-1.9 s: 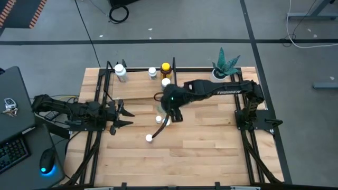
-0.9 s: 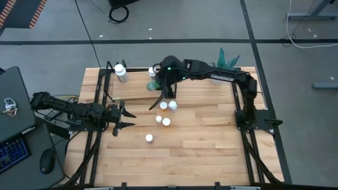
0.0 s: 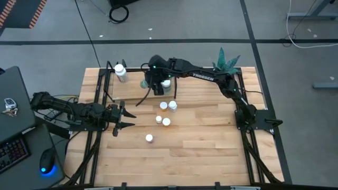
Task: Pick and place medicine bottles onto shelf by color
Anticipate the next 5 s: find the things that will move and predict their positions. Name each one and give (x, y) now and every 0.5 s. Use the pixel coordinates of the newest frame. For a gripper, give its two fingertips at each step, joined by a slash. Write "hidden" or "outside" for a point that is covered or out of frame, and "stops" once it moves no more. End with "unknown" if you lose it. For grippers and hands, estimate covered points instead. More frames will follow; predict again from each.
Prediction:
green bottle with green cap: (145, 83) (149, 87) (150, 88) (151, 89) (151, 89) hidden hidden (152, 87) (152, 90) (157, 105) (164, 121)
robot's right gripper: (149, 87)/(148, 79) (153, 91)/(152, 83) (154, 95)/(153, 86) (152, 98)/(151, 89) (155, 97)/(154, 88) (156, 96)/(155, 88) (156, 95)/(155, 86) (156, 92)/(155, 84) (155, 94)/(154, 85) (162, 107)/(158, 99) (172, 131)/(169, 123)

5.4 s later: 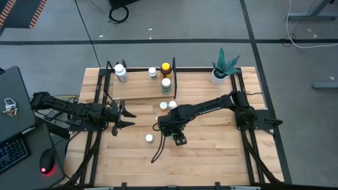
green bottle with green cap: (170, 135) (175, 135) (176, 135) (176, 135) (176, 135) (176, 135) (177, 135) (177, 135) (174, 129) (166, 111) (156, 92)
robot's left gripper: (136, 117)/(135, 123) (136, 117)/(135, 123) (143, 117)/(143, 123) (157, 120)/(157, 129) (169, 125)/(170, 135) (178, 127)/(178, 138) (179, 128)/(178, 139) (178, 130)/(177, 139) (177, 126)/(177, 134) (165, 103)/(167, 111) (154, 87)/(157, 94)
robot's right gripper: (176, 138)/(174, 130) (178, 140)/(176, 130) (175, 138)/(173, 124) (185, 130)/(184, 117) (197, 121)/(196, 107) (203, 117)/(203, 103) stops

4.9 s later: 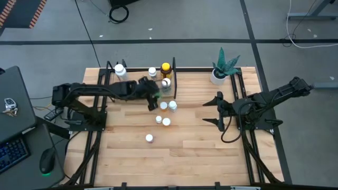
green bottle with green cap: (157, 94) (153, 84) stops
robot's left gripper: (156, 89)/(159, 96) (151, 80)/(155, 86) (152, 82)/(156, 88) (152, 78)/(157, 86) (157, 90)/(160, 99) (169, 102)/(171, 111) (172, 98)/(174, 109) (172, 99)/(176, 109) (172, 101)/(175, 109) (173, 102)/(175, 108) (172, 100)/(174, 106)

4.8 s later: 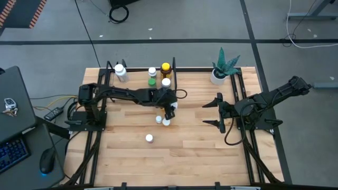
white bottle with blue label: (173, 105) (161, 101) (145, 97) (137, 79) (139, 75) stops
robot's left gripper: (173, 102)/(175, 108) (163, 98)/(165, 104) (144, 93)/(147, 98) (136, 77)/(141, 80) (138, 73)/(143, 75) (138, 74)/(143, 77) (136, 71)/(144, 76) (144, 91)/(150, 99) (148, 122)/(149, 132) (148, 133)/(147, 145) (151, 132)/(150, 144)

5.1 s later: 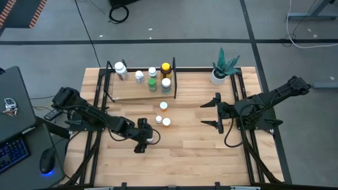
pink bottle with white cap: (149, 139) (150, 131) (150, 127) hidden hidden hidden hidden (140, 87) stops
robot's left gripper: (151, 132)/(151, 144) (151, 134)/(151, 140) (150, 111)/(152, 117) (144, 94)/(147, 100) (138, 85)/(143, 89) (138, 83)/(143, 87) (139, 80)/(145, 86) (148, 87)/(152, 96) (160, 112)/(161, 121) (159, 114)/(160, 125) (161, 117)/(161, 124)

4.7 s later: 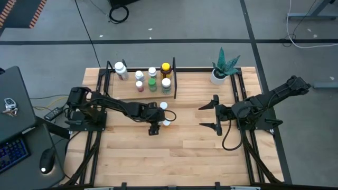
small white bottle: (159, 120) (160, 120) hidden hidden hidden hidden hidden hidden hidden (124, 90) (124, 90)
robot's left gripper: (160, 115)/(161, 126) (161, 118)/(161, 123) (144, 103)/(146, 109) (126, 90)/(130, 93) (123, 86)/(128, 88) (123, 87)/(128, 89) (121, 84)/(129, 88) (131, 80)/(137, 85) (152, 99)/(154, 105) (162, 105)/(165, 114) (163, 100)/(167, 109)

